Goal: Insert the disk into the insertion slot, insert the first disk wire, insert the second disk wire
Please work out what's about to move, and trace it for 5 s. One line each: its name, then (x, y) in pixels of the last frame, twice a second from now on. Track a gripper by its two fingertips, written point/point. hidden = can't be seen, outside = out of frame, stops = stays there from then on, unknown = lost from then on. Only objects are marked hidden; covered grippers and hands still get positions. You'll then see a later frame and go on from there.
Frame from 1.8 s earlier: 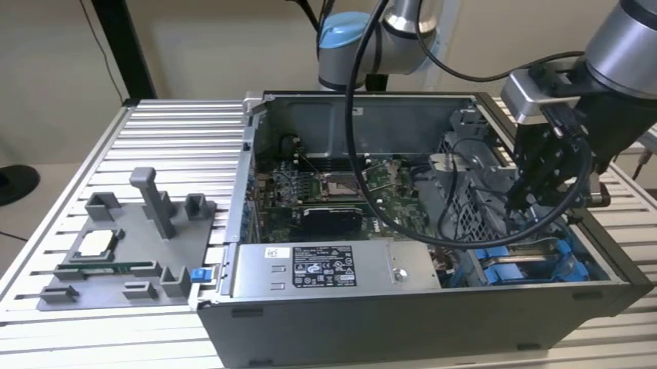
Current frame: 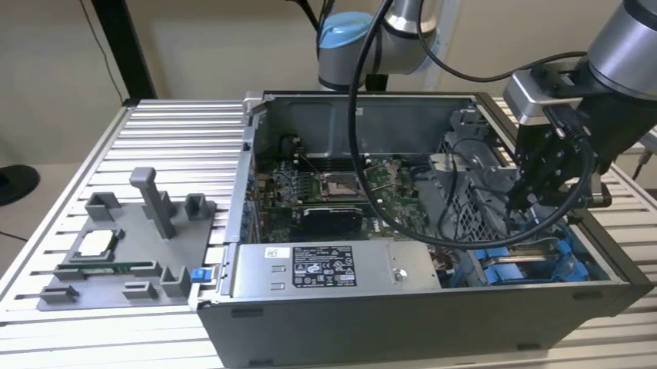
black disk power cable: (493, 197) (495, 197) (496, 197) (496, 197) (500, 200) (504, 203) (508, 206) stops
gripper: (517, 200)/(517, 200) (521, 200)/(521, 200) (522, 200)/(522, 200) (522, 201)/(522, 201) (523, 204)/(523, 204) (530, 209)/(530, 209) (538, 220)/(538, 220) (546, 231)/(546, 231) stops

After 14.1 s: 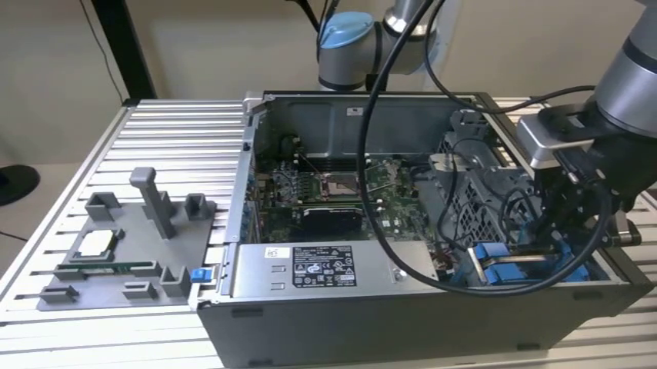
gripper: (541, 236)/(541, 236) (541, 237)/(541, 237) (541, 238)/(541, 238) (540, 239)/(540, 239) (539, 240)/(539, 240) (537, 244)/(537, 244) (536, 244)/(536, 244) (541, 238)/(541, 238) (551, 226)/(551, 226) (559, 215)/(559, 215) (564, 214)/(564, 214)

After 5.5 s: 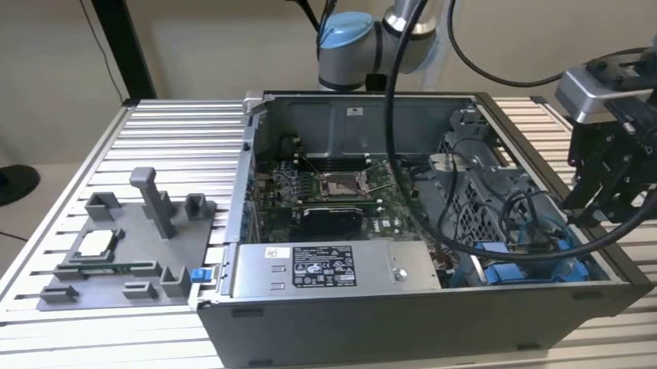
gripper: (577, 214)/(577, 214) (584, 198)/(603, 225) (585, 176)/(631, 240) (593, 176)/(640, 239) (596, 177)/(643, 239) (590, 177)/(636, 240) (582, 177)/(626, 240) (568, 178)/(610, 241) (561, 178)/(600, 241) stops

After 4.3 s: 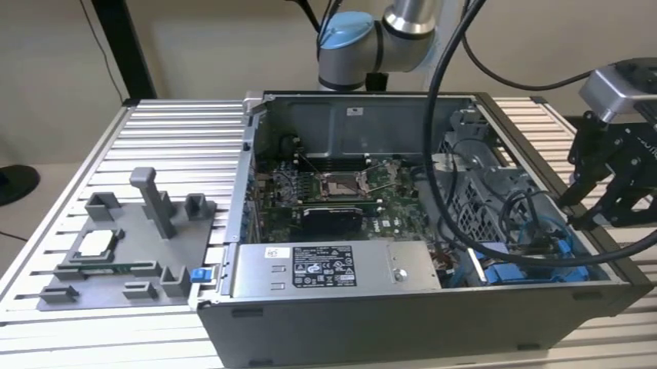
gripper: (561, 178)/(600, 241) (559, 178)/(602, 241) (562, 178)/(609, 241) (561, 181)/(608, 244) (560, 183)/(606, 246) (559, 184)/(605, 246) (573, 220)/(573, 220) (572, 220)/(572, 220) (572, 220)/(572, 220) (559, 186)/(605, 249) (558, 187)/(605, 250)

